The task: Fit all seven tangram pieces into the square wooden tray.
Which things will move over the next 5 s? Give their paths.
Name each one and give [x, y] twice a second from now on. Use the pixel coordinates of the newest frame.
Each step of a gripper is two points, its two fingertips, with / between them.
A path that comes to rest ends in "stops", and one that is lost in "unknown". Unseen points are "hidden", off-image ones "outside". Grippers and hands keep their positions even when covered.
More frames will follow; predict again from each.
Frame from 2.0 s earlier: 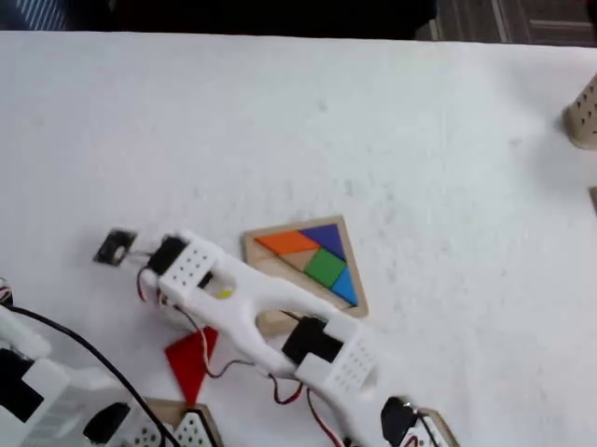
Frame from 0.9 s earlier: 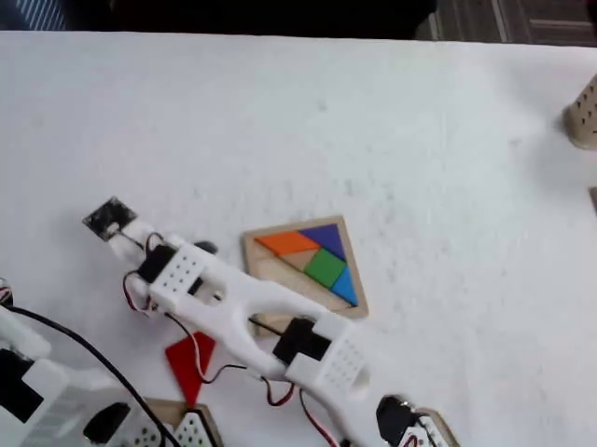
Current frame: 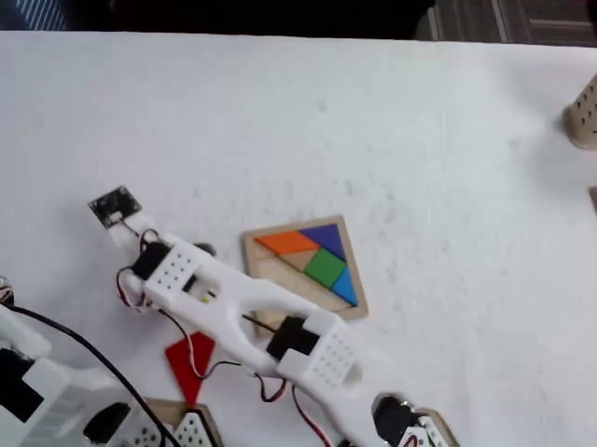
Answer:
yellow triangle tangram piece: [198, 278] [190, 273] [187, 269] [186, 267] [186, 265] [191, 263] [201, 260] [218, 253] [248, 245] [306, 242] [401, 211]
right gripper: [179, 289]/[209, 250] [179, 288]/[201, 258] [179, 286]/[197, 261] [178, 283]/[195, 261] [177, 280]/[193, 260] [183, 279]/[198, 260] [192, 276]/[207, 257] [209, 269]/[224, 250] [236, 260]/[253, 242] [290, 253]/[308, 237] [375, 232]/[393, 219]

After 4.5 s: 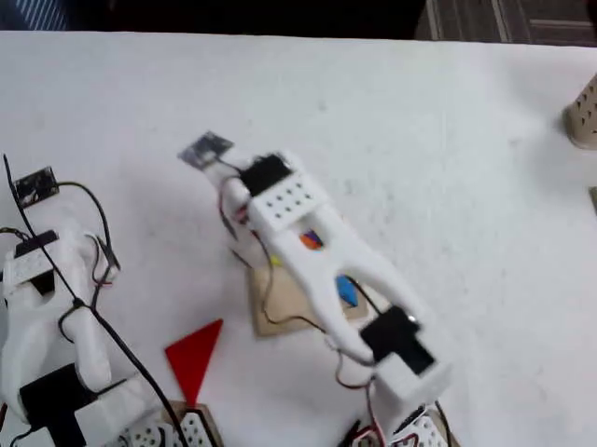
yellow triangle tangram piece: [306, 242] [401, 211] hidden [422, 198] [427, 198] [439, 204] [457, 226] [465, 250] [470, 266] [468, 275] [465, 278]
left gripper: [71, 250]/[82, 246] [71, 250]/[82, 246] [72, 249]/[83, 245] [74, 246]/[86, 242] [75, 246]/[86, 242] [75, 246]/[86, 242] [75, 246]/[86, 242] [75, 246]/[86, 242] [75, 246]/[86, 242] [86, 248]/[98, 245] [97, 251]/[109, 249]
right gripper: [290, 253]/[308, 237] [375, 232]/[393, 219] [409, 223]/[428, 210] [410, 216]/[429, 199] [412, 215]/[432, 200] [424, 217]/[445, 205] [443, 235]/[463, 224] [451, 267]/[471, 254] [454, 278]/[474, 266] [449, 276]/[470, 268] [446, 276]/[466, 270]

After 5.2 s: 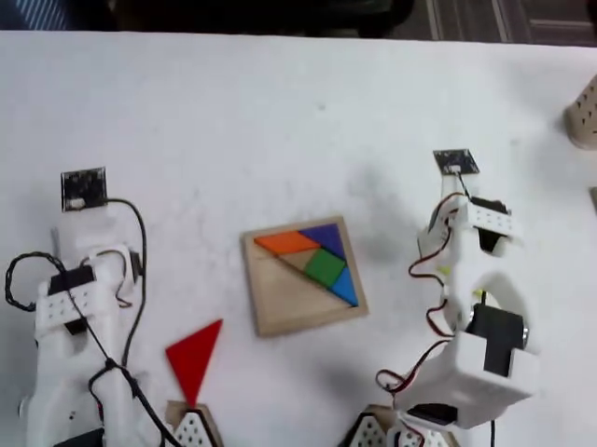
yellow triangle tangram piece: [465, 278] [465, 278] [471, 282] [472, 282] [468, 280] [468, 278] [469, 276] [469, 276] [469, 274] [463, 269] [461, 262]
right gripper: [446, 277]/[466, 270] [443, 275]/[465, 270] [437, 275]/[472, 273] [436, 275]/[476, 274] [427, 273]/[472, 272] [429, 269]/[473, 270] [435, 267]/[477, 269] [438, 266]/[479, 269] [441, 262]/[480, 265] [432, 253]/[471, 257] [427, 249]/[468, 253]

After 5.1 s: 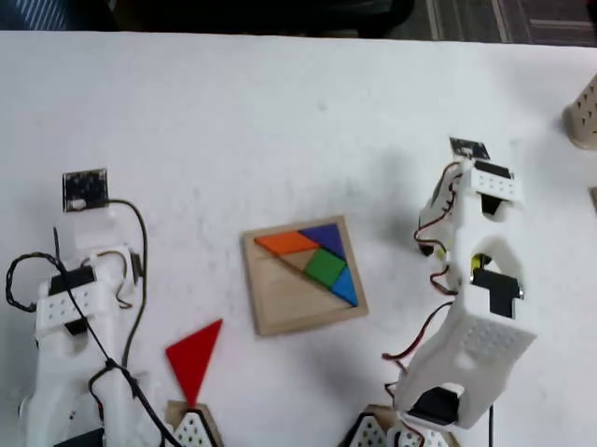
yellow triangle tangram piece: [461, 261] [463, 262] [462, 273] [461, 283] [461, 290] [460, 303] [460, 311] [458, 312] [451, 304] [446, 299] [449, 298]
left gripper: [100, 251]/[112, 250] [100, 251]/[112, 250] [100, 251]/[112, 250] [100, 251]/[112, 250] [100, 251]/[112, 250] [100, 253]/[120, 252] [100, 259]/[152, 264] stops
right gripper: [426, 249]/[468, 252] [432, 248]/[475, 253] [440, 249]/[481, 257] [448, 250]/[486, 260] [447, 259]/[486, 270] [435, 287]/[475, 294] [426, 302]/[466, 304] [428, 305]/[464, 306] [424, 292]/[457, 295] [415, 288]/[451, 290] [418, 285]/[455, 290]

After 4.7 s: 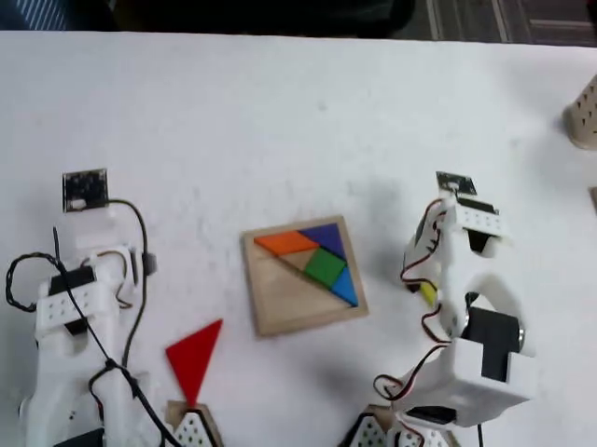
yellow triangle tangram piece: [446, 298] [451, 298] [457, 298] [470, 302] [479, 304] hidden hidden hidden hidden hidden hidden
right gripper: [414, 287]/[451, 290] [421, 284]/[457, 291] [431, 285]/[461, 291] [447, 291]/[471, 296] [465, 298]/[485, 302] [484, 305]/[503, 311] [514, 315]/[531, 323] [540, 328]/[554, 340] [541, 328]/[555, 340] [546, 324]/[560, 336] [555, 314]/[569, 327]

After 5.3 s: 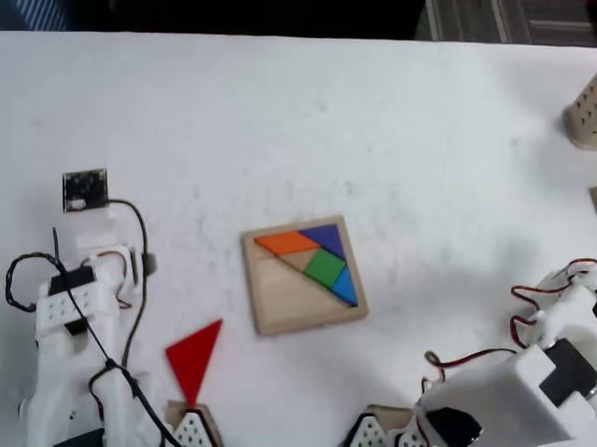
yellow triangle tangram piece: hidden hidden hidden [595, 311] [595, 312] [595, 312] [595, 313] [593, 320] [588, 326] [584, 327] [581, 326]
right gripper: [560, 309]/[574, 322] [569, 308]/[582, 321] [581, 310]/[592, 324] [589, 310]/[595, 325] outside outside outside outside outside outside outside

